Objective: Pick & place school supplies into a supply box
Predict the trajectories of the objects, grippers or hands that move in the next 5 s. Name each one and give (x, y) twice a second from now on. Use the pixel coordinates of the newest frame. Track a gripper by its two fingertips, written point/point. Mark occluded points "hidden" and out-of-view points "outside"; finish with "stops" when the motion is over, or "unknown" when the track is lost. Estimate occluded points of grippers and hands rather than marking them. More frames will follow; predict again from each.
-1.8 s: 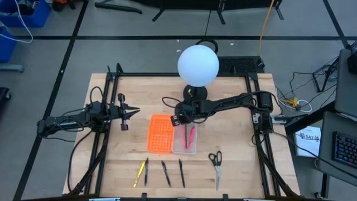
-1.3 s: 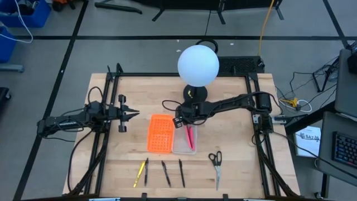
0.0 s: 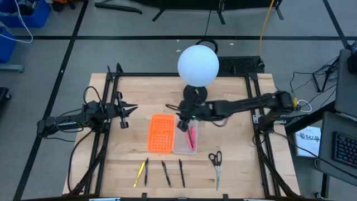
robot's left gripper: (138, 105)/(138, 107) (136, 98)/(137, 100) (136, 96)/(137, 97) (139, 102)/(140, 103) (136, 104)/(136, 104) (133, 125)/(133, 125) (129, 153)/(129, 154) (134, 171)/(135, 171) (135, 174)/(141, 178) (133, 176)/(138, 181) (137, 179)/(138, 180)
robot's right gripper: (177, 113)/(179, 109) (196, 115)/(196, 115) (207, 120)/(207, 120) (210, 118)/(210, 118) (210, 118)/(210, 118) (211, 118)/(211, 118) (217, 124)/(217, 124) stops

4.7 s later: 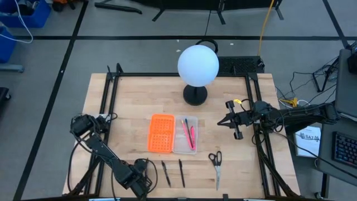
yellow pen: hidden hidden (143, 170) (167, 157) (180, 137) hidden hidden (184, 134) (185, 135) (187, 135) (189, 138)
black pen: (146, 172) (153, 181) stops
robot's left gripper: (135, 177)/(139, 181) (138, 179)/(139, 180) (143, 174)/(144, 175) (167, 160)/(167, 161) (179, 139)/(179, 140) (181, 134)/(182, 135) (182, 130)/(182, 130) (180, 138)/(180, 138) (183, 139)/(184, 139) (184, 139)/(185, 140) (186, 138)/(189, 140)

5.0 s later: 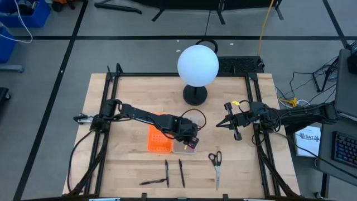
robot's left gripper: (186, 138)/(189, 140) (164, 102)/(166, 105) (166, 119)/(166, 119) (152, 114)/(152, 115) (141, 112)/(141, 112) (141, 113)/(141, 114) (141, 115)/(141, 116) (141, 114)/(141, 115) (141, 111)/(141, 111) stops
robot's right gripper: (216, 125)/(216, 125) (217, 124)/(217, 124) (217, 124)/(217, 124) (216, 125)/(216, 125) (216, 124)/(216, 124) (211, 114)/(211, 114) (199, 128)/(199, 128) (208, 142)/(208, 142) (214, 150)/(215, 150) (213, 152)/(216, 152) (212, 158)/(215, 158)

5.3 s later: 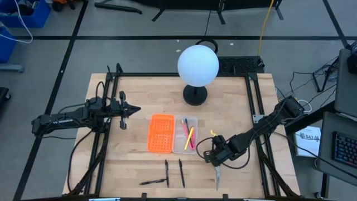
black-handled scissors: (216, 169) (216, 169) (219, 166) (223, 161) (224, 159) (224, 158) (224, 157) (214, 154) (198, 147) (188, 136) (184, 132)
robot's right gripper: (214, 157)/(217, 156) (216, 157)/(219, 156) (215, 152)/(218, 150) (219, 151)/(222, 147) (219, 150)/(223, 145) (219, 150)/(222, 147) (218, 151)/(220, 149) (212, 144)/(212, 144) (198, 134)/(198, 134) (185, 124)/(185, 124) (183, 120)/(183, 120)

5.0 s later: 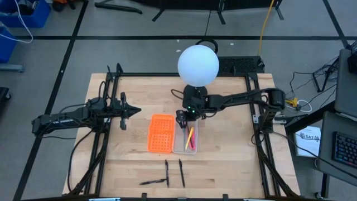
black-handled scissors: (184, 132) (187, 131) (190, 130) stops
robot's left gripper: (141, 109)/(141, 110) (141, 109)/(141, 110) (141, 109)/(141, 110) (141, 109)/(141, 110) (141, 109)/(141, 110) (141, 110)/(141, 111) (144, 117)/(144, 118) (148, 119)/(148, 120) (145, 117)/(145, 118) (148, 136)/(148, 136) (146, 163)/(146, 164)
robot's right gripper: (183, 120)/(183, 120) (186, 120)/(186, 120) (189, 120)/(189, 120) (184, 118)/(186, 117) (190, 110)/(191, 107) (199, 111)/(199, 111) (206, 119)/(206, 119) (214, 115)/(214, 115) (222, 121)/(222, 121) stops

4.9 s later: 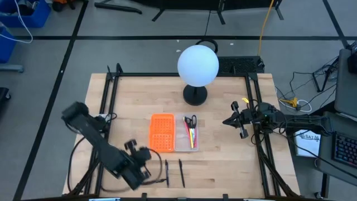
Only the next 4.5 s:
black pen: (153, 181) (153, 181) (153, 181) (153, 180) (156, 173) (174, 145) (184, 134) (182, 133) (181, 133) hidden
robot's left gripper: (146, 157)/(146, 158) (146, 177)/(147, 185) (146, 178)/(147, 186) (145, 181)/(146, 183) (150, 178)/(150, 180) (174, 149)/(175, 150) (189, 143)/(190, 143) (184, 137)/(185, 137) stops

